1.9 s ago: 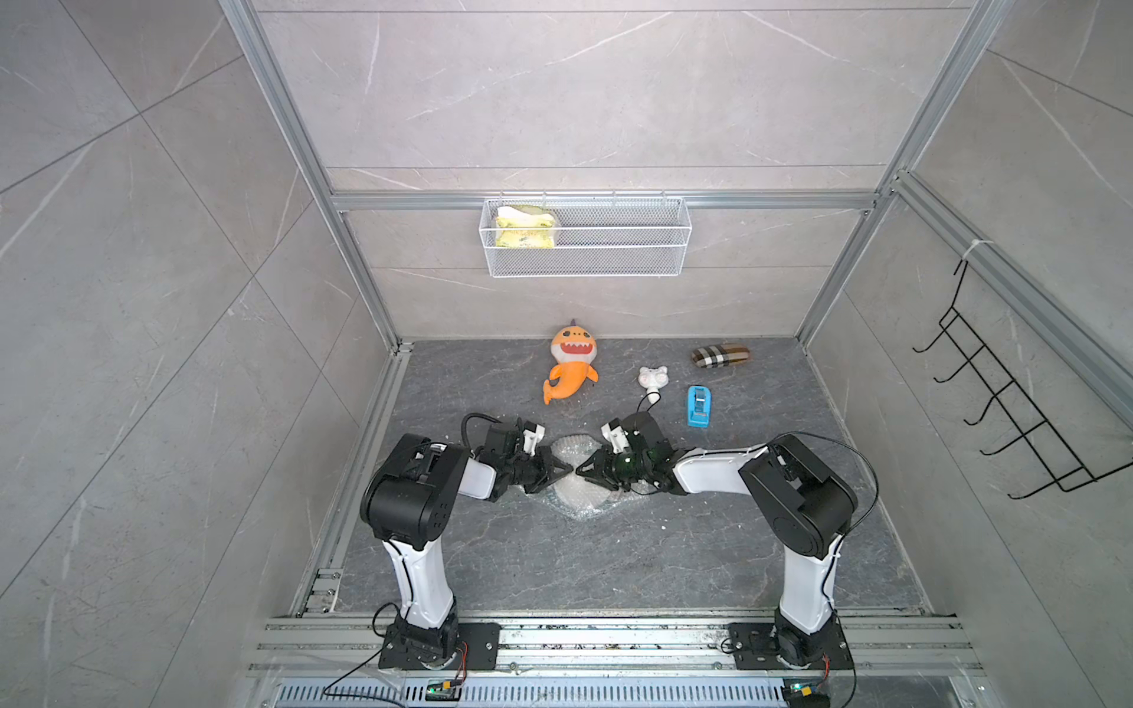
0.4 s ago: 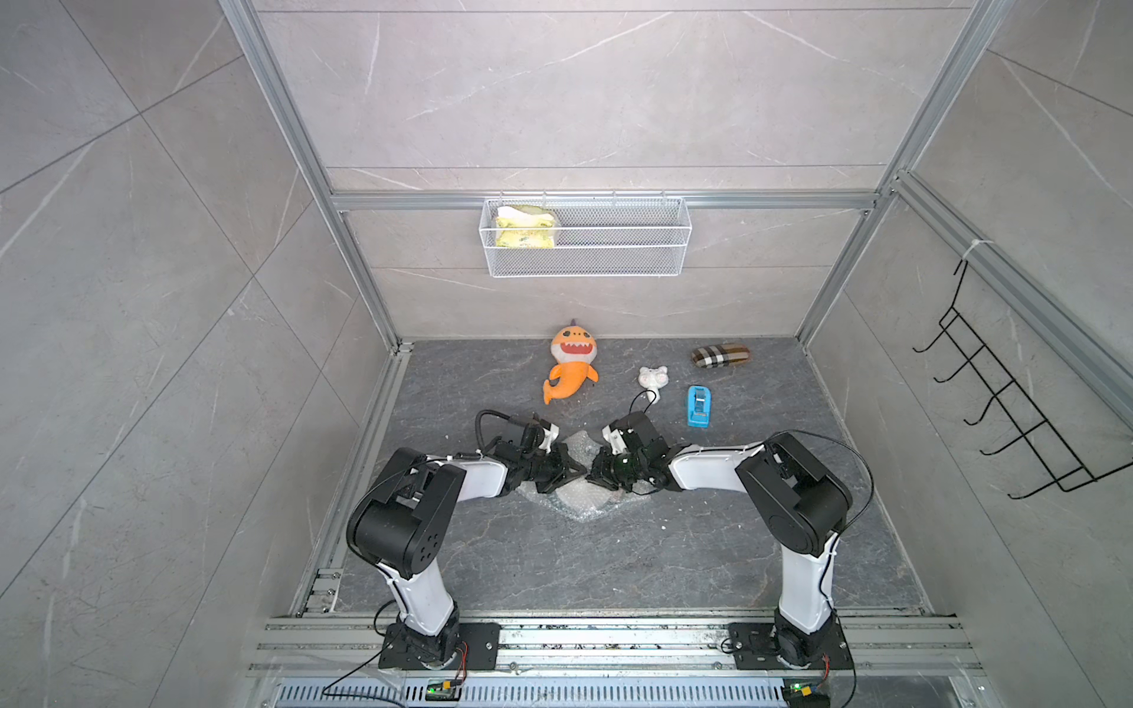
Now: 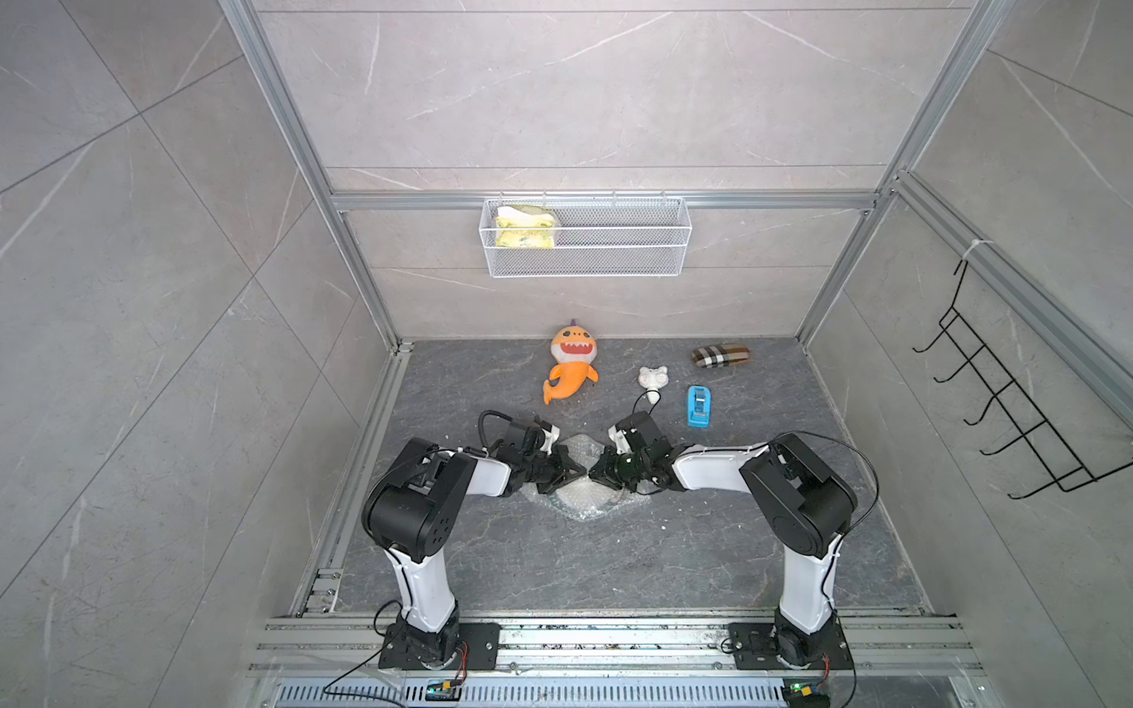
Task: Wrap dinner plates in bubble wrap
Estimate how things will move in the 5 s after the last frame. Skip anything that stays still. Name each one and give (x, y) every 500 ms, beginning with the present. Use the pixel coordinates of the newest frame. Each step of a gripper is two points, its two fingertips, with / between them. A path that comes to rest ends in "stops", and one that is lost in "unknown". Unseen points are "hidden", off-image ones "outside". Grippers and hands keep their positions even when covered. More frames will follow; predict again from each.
robot's right gripper: (586, 475)/(589, 477) (586, 467)/(595, 472) (578, 459)/(594, 461) (586, 469)/(589, 469) (587, 473)/(588, 474) (588, 473)/(588, 473) (596, 472)/(597, 472) (599, 477)/(600, 477) (601, 463)/(615, 466) (680, 441)/(700, 454) (709, 401)/(720, 408)

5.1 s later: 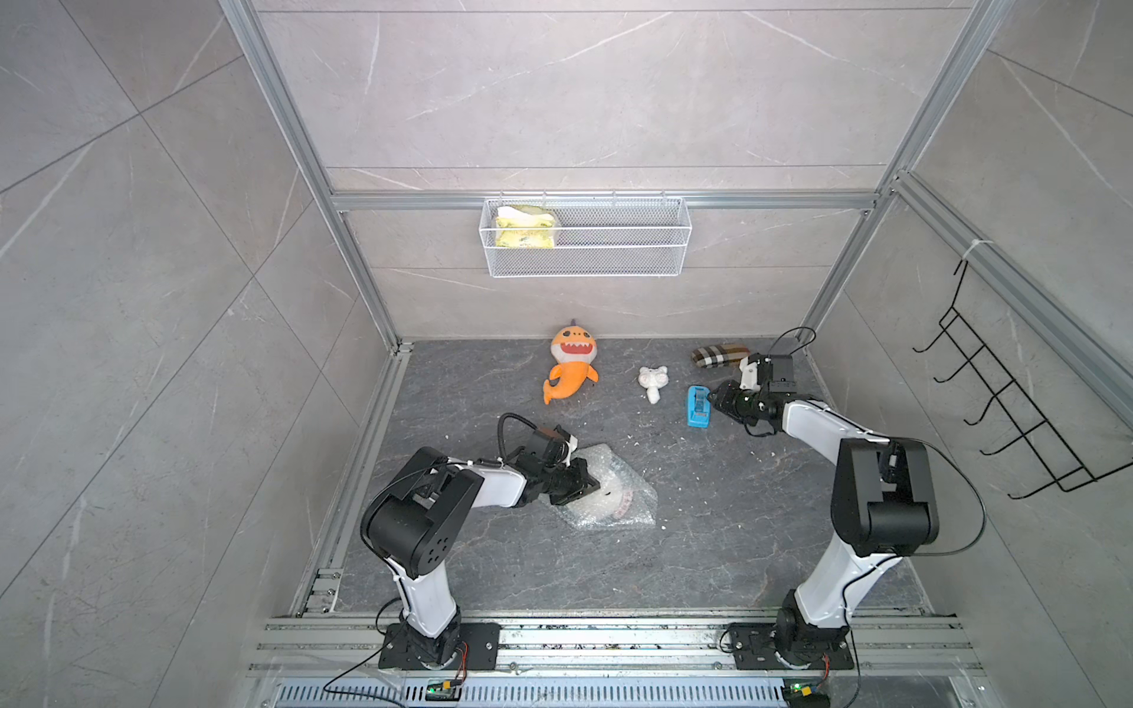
robot's right gripper: (708, 396)/(721, 404) (697, 405)/(709, 412) (697, 405)/(704, 410) stops

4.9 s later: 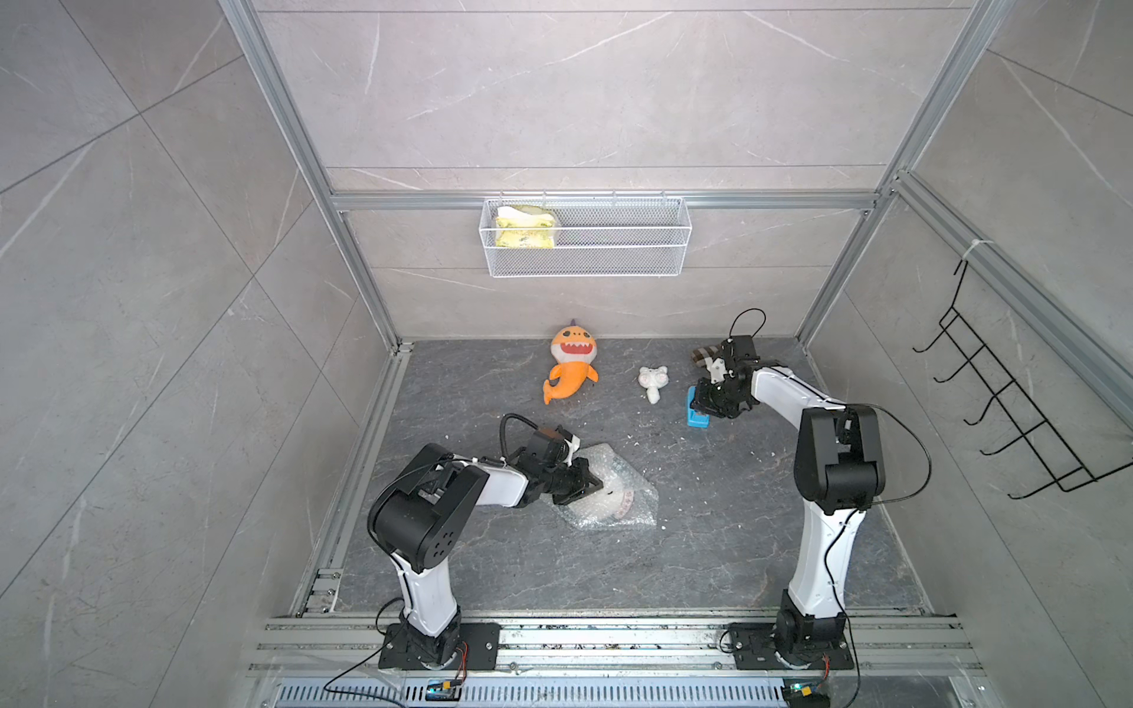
robot's right gripper: (691, 406)/(700, 409) (698, 409)/(698, 409) (699, 400)/(700, 400) (700, 415)/(701, 415) (701, 434)/(702, 434) (702, 439)/(703, 439) (713, 458)/(714, 458) (641, 451)/(642, 451) (601, 477)/(602, 477) (608, 499)/(609, 499) (602, 496)/(610, 498)

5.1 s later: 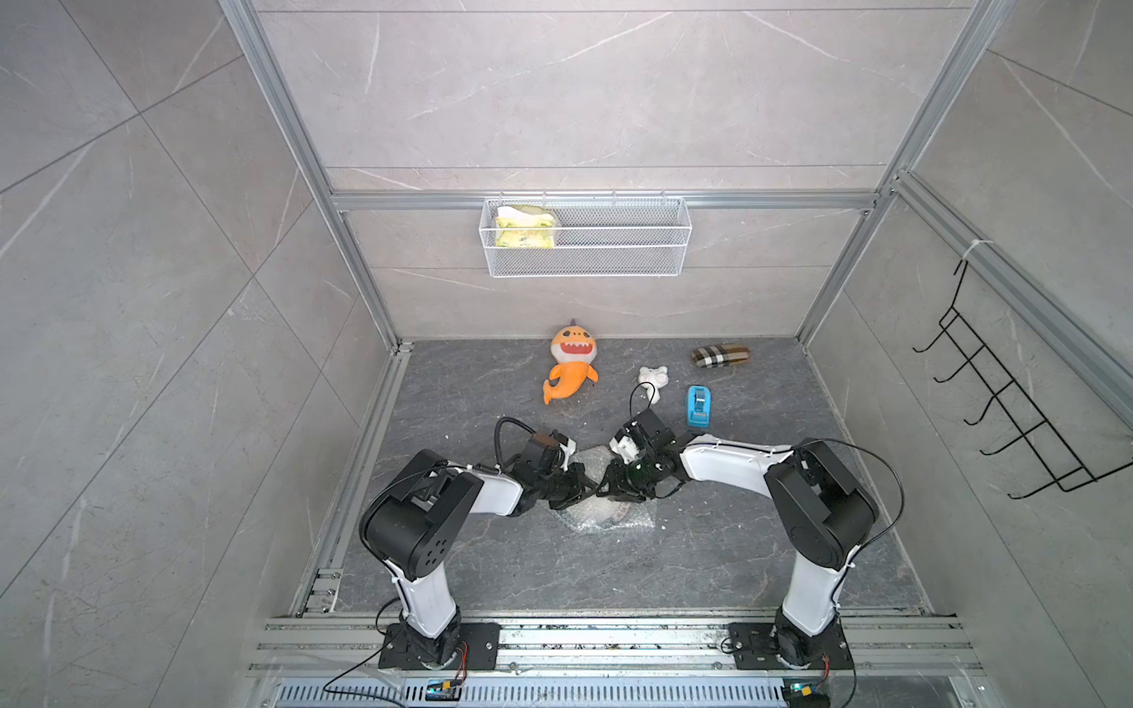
robot's right gripper: (598, 494)/(612, 497) (611, 489)/(629, 491) (597, 482)/(600, 482) (585, 457)/(589, 457) (600, 480)/(604, 481) (609, 488)/(609, 488) (606, 488)/(607, 488) (605, 488)/(606, 488) (606, 488)/(606, 488) (606, 487)/(607, 488) (615, 489)/(616, 489)

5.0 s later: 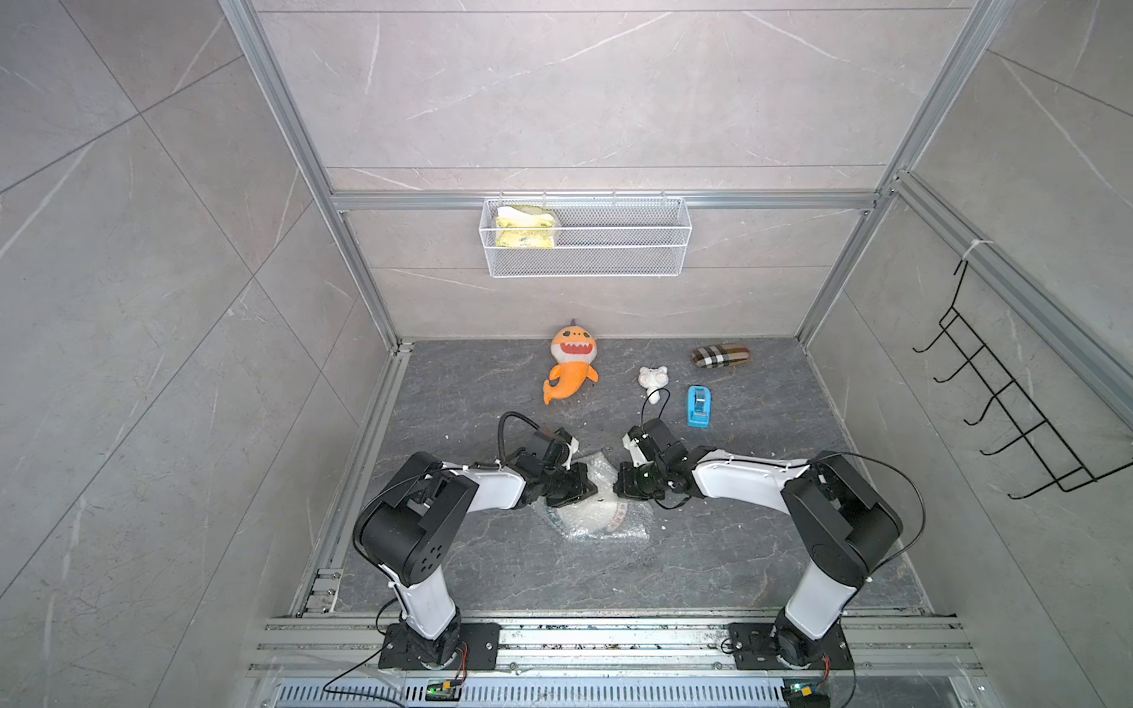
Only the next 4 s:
robot's left gripper: (595, 492)/(595, 492) (596, 492)/(596, 492) (596, 493)/(596, 493) (594, 494)/(595, 494) (582, 492)/(582, 492) (575, 465)/(575, 465) (455, 451)/(478, 440) (421, 471)/(456, 459) (428, 457)/(469, 450)
robot's right gripper: (615, 489)/(616, 489) (600, 480)/(601, 480) (605, 506)/(606, 507) (611, 511)/(611, 511) (621, 514)/(622, 514) (631, 491)/(632, 491) (698, 438)/(738, 447) (732, 458)/(777, 467) (723, 440)/(767, 444)

